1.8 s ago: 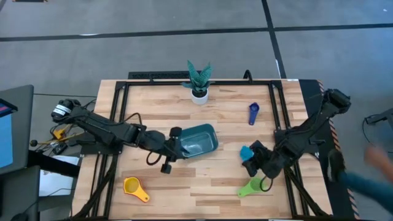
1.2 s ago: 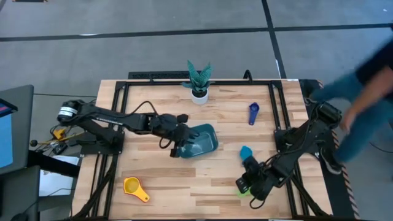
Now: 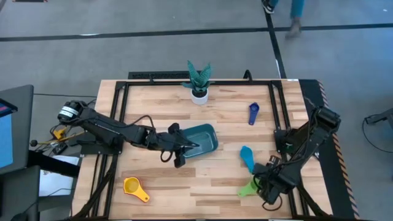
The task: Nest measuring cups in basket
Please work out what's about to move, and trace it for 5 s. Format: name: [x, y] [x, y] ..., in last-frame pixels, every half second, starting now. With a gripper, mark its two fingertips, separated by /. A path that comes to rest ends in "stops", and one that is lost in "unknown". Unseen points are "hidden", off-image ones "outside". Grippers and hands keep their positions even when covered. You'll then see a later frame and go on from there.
green measuring cup: [253, 186] [253, 186] [253, 186] [255, 187] [247, 184] [234, 175] [219, 165] [213, 159] [212, 155] [211, 152] [209, 150]
robot's left gripper: [193, 144]/[193, 148] [192, 144]/[192, 148] [191, 145]/[192, 148] [192, 144]/[193, 148] [203, 158]/[202, 161] [205, 161]/[205, 165] [208, 156]/[208, 164] [207, 156]/[208, 163] [204, 150]/[206, 157] [206, 149]/[208, 155] [206, 148]/[207, 153]
robot's right gripper: [261, 179]/[265, 171] [256, 181]/[258, 174] [258, 179]/[260, 173] [261, 179]/[261, 177] [250, 172]/[249, 172] [235, 164]/[235, 163] [221, 152]/[221, 152] [218, 148]/[218, 147] [219, 145]/[220, 145] [218, 141]/[218, 140] [216, 141]/[216, 140]

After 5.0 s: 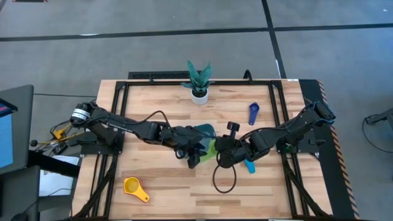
green measuring cup: [209, 150] [209, 148] [205, 145] [192, 152] [169, 166] [158, 175] [149, 182] [136, 186] [131, 187] stops
robot's left gripper: [206, 148]/[207, 153] [206, 149]/[206, 151] [201, 152]/[201, 152] [187, 162]/[187, 162] [168, 179]/[168, 179] [159, 179]/[159, 179] [146, 197]/[146, 197] [131, 205]/[131, 205] [125, 201]/[125, 201] [127, 202]/[127, 202] [125, 200]/[128, 203]
robot's right gripper: [216, 141]/[216, 140] [213, 138]/[213, 136] [210, 140]/[211, 136] [210, 136]/[214, 129] [208, 135]/[212, 129] [205, 141]/[208, 134] [207, 142]/[209, 136] [207, 143]/[209, 138] [207, 143]/[209, 138] [207, 144]/[208, 139] [207, 147]/[209, 141]

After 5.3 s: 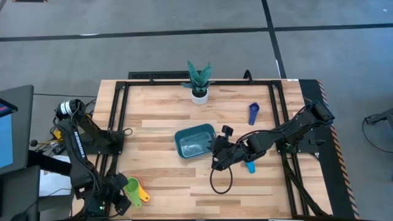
robot's left gripper: [123, 201]/[128, 206] [127, 210]/[129, 213] [134, 208]/[134, 208] [145, 203]/[145, 203] [155, 187]/[155, 187] [150, 190]/[150, 190] [148, 196]/[148, 196] [125, 217]/[125, 217] [130, 210]/[130, 210] [135, 206]/[135, 206] [136, 203]/[136, 203]
robot's right gripper: [207, 147]/[209, 141] [207, 147]/[209, 141] [208, 146]/[209, 141] [208, 146]/[210, 141] [201, 152]/[202, 147] [202, 153]/[203, 148] [198, 155]/[199, 150] [181, 179]/[180, 173] [166, 189]/[164, 184] [160, 193]/[158, 188] [163, 187]/[161, 182]

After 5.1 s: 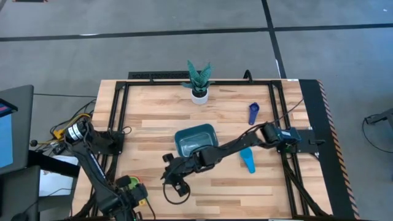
robot's left gripper: [136, 200]/[136, 200] [155, 186]/[155, 186] [145, 195]/[145, 195] [164, 178]/[164, 178] [179, 171]/[179, 171] [195, 169]/[195, 169] [197, 163]/[197, 163] [197, 162]/[197, 163] [197, 162]/[197, 163] [197, 161]/[197, 163] [198, 158]/[198, 160]
robot's right gripper: [163, 184]/[161, 179] [174, 187]/[172, 182] [176, 186]/[174, 181] [187, 171]/[186, 166] [214, 151]/[215, 146] [246, 138]/[249, 133] [249, 139]/[254, 132] [248, 139]/[252, 132] [248, 139]/[252, 132] [247, 141]/[252, 134] [248, 149]/[251, 144]

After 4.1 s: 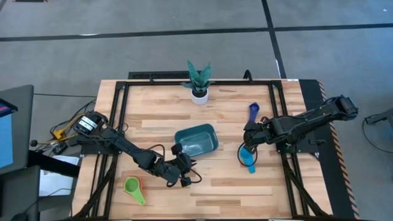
light blue measuring cup: [247, 158] [247, 158] [247, 158] [247, 158] [239, 156] [230, 154] [221, 153] [212, 151] [212, 150] [205, 146] [175, 161]
robot's left gripper: [197, 162]/[197, 163] [197, 160]/[197, 162] [198, 158]/[198, 160] [198, 157]/[198, 158] [198, 155]/[199, 157] [205, 153]/[205, 155] [213, 144]/[214, 148] [210, 138]/[212, 145] [210, 138]/[210, 138] [207, 138]/[207, 138] [179, 146]/[179, 146]
robot's right gripper: [248, 139]/[252, 132] [247, 145]/[251, 139] [248, 150]/[251, 145] [247, 150]/[248, 147] [246, 152]/[248, 149] [232, 146]/[232, 145] [218, 143]/[219, 143] [212, 143]/[213, 142] [212, 143]/[213, 141] [212, 144]/[214, 141] [208, 147]/[211, 138]

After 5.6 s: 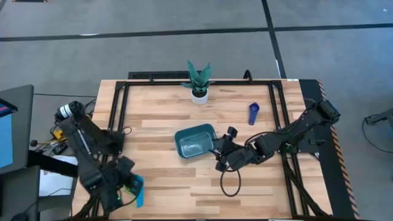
robot's left gripper: [137, 176]/[138, 176] [131, 178]/[131, 178] [130, 179]/[131, 180] [130, 179]/[131, 180] [126, 175]/[131, 178] [121, 199]/[125, 203] [124, 200]/[128, 203] [130, 202]/[133, 206] [151, 164]/[154, 168] [169, 148]/[170, 153] [177, 133]/[177, 139]
robot's right gripper: [208, 150]/[212, 140] [208, 150]/[212, 140] [208, 150]/[212, 141] [208, 151]/[212, 141] [208, 151]/[212, 141] [208, 150]/[212, 141] [208, 150]/[212, 141] [209, 150]/[212, 141] [228, 125]/[233, 118] [245, 112]/[251, 107] [256, 107]/[262, 106]

